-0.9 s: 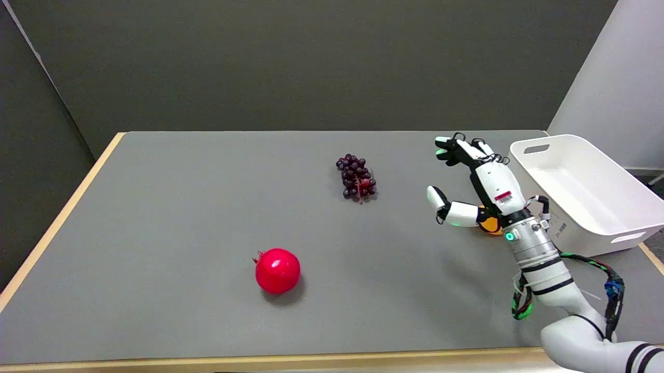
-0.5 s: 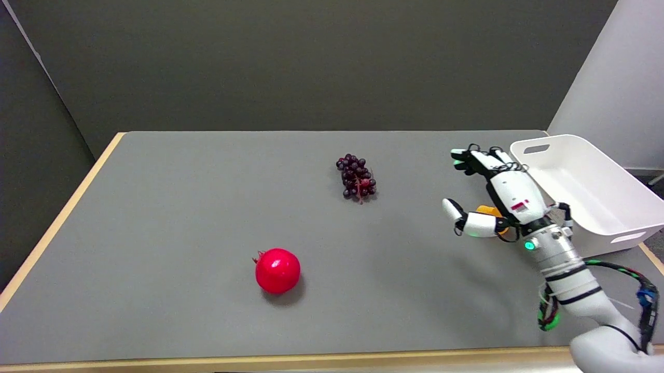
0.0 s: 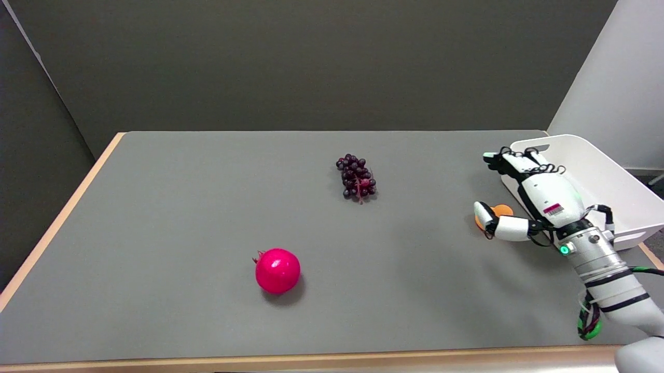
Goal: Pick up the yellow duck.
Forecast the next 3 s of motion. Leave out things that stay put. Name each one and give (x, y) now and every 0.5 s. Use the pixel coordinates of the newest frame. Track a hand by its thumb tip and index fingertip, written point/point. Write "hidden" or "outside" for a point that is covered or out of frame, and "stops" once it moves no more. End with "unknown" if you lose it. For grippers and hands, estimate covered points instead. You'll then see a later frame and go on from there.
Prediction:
yellow rubber duck: (494, 219) (494, 219) (494, 219) (494, 219) (494, 219) (490, 210) (481, 197)
robot hand: (476, 203)/(487, 163) (485, 208)/(495, 172) (490, 214)/(500, 181) (488, 220)/(498, 189) (484, 219)/(493, 197) (478, 209)/(486, 194) (470, 196)/(478, 181)

